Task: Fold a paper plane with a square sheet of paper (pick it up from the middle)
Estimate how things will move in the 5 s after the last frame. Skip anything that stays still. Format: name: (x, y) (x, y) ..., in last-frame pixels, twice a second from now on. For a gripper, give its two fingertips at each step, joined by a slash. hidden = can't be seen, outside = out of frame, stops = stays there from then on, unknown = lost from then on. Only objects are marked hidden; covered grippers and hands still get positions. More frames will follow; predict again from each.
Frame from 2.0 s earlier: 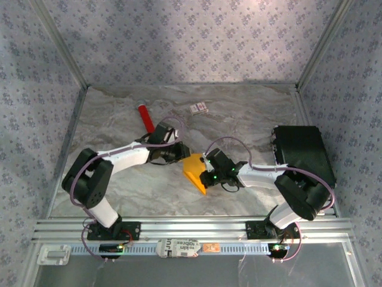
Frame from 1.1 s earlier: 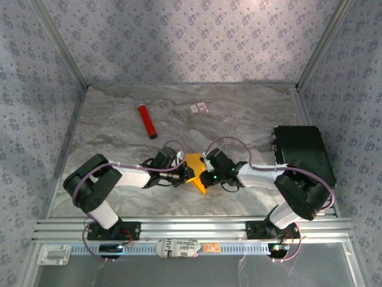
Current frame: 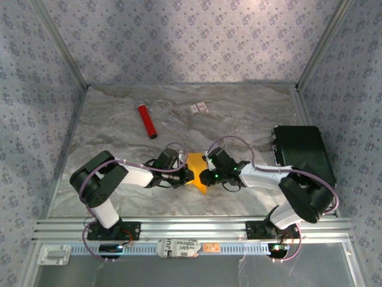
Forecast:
robot's right gripper: (202, 178)/(205, 178) (199, 178)/(201, 177) (192, 186)/(193, 186) (196, 188)/(197, 188) (197, 188)/(198, 188) (200, 191)/(201, 190) (206, 195)/(207, 194) (205, 187)/(206, 187) stops

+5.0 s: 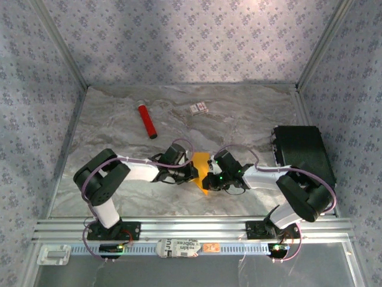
robot's left gripper: (198, 177)/(199, 177) (192, 172)/(192, 172) (186, 168)/(186, 168) (189, 167)/(190, 167) (188, 171)/(188, 171) (184, 167)/(184, 167) (196, 174)/(197, 174) stops
robot's right gripper: (203, 187)/(203, 187) (202, 186)/(203, 186) (203, 185)/(203, 185) (204, 185)/(204, 185) (204, 184)/(204, 185) (204, 184)/(204, 185) (204, 184)/(204, 184) (203, 181)/(204, 181) (197, 183)/(197, 183) (199, 185)/(200, 185) (195, 181)/(196, 181)

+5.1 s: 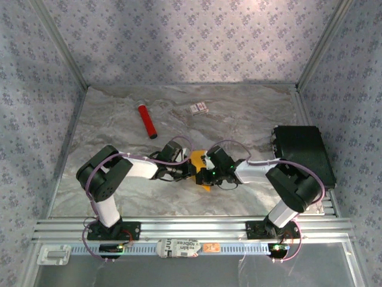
robot's left gripper: (197, 174)/(197, 174) (197, 174)/(197, 174) (196, 174)/(196, 174) (195, 173)/(197, 172) (178, 165)/(182, 161) (174, 170)/(180, 165) (179, 170)/(184, 165) (183, 169)/(187, 164) (185, 168)/(190, 164) (189, 165)/(193, 161) (192, 160)/(194, 159)
robot's right gripper: (196, 182)/(197, 182) (202, 187)/(203, 187) (211, 191)/(212, 191) (213, 181)/(216, 181) (211, 172)/(219, 174) (204, 171)/(211, 171) (205, 171)/(209, 171) (207, 170)/(209, 170) (208, 170)/(209, 170) (211, 170)/(215, 170) (211, 168)/(220, 168)

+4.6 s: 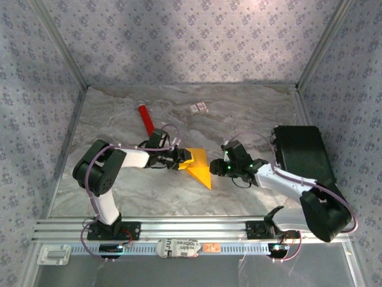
orange folded paper: (197, 166) (197, 164) (197, 163) (197, 162) (197, 162) (197, 161) (196, 161) (196, 161) (194, 162) (191, 163) (190, 163)
robot's left gripper: (190, 164)/(194, 160) (193, 159)/(193, 159) (191, 157)/(191, 157) (191, 159)/(193, 157) (193, 158)/(194, 156) (193, 157)/(194, 156) (193, 157)/(194, 156) (193, 157)/(193, 157) (193, 158)/(194, 157) (186, 157)/(194, 150) (184, 158)/(191, 151)
robot's right gripper: (211, 168)/(218, 169) (210, 168)/(220, 167) (210, 170)/(220, 168) (202, 177)/(210, 171) (203, 180)/(209, 174) (204, 177)/(208, 173) (204, 176)/(207, 174) (204, 176)/(206, 174) (204, 175)/(204, 175) (202, 175)/(202, 175) (200, 175)/(200, 175)

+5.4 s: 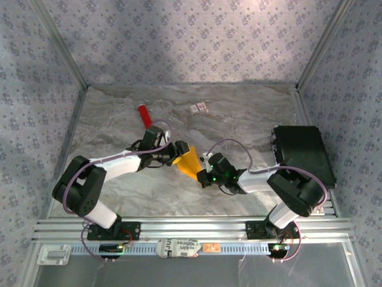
robot's left gripper: (182, 158)/(190, 151) (186, 157)/(187, 156) (187, 161)/(187, 161) (192, 164)/(192, 164) (194, 161)/(194, 161) (193, 162)/(193, 162) (193, 161)/(193, 161) (193, 161)/(194, 161) (190, 160)/(192, 158) (184, 166)/(184, 165) (183, 167)/(183, 167)

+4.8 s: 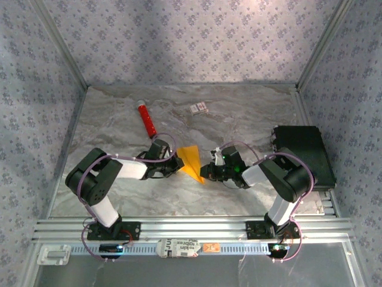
robot's left gripper: (184, 166)/(184, 166) (183, 167)/(183, 167) (184, 163)/(185, 162) (194, 162)/(194, 161) (193, 161)/(193, 161) (193, 161)/(194, 160) (193, 160)/(195, 158) (185, 163)/(186, 163) (183, 166)/(184, 166) (182, 168)/(183, 168) (182, 170)/(182, 170)

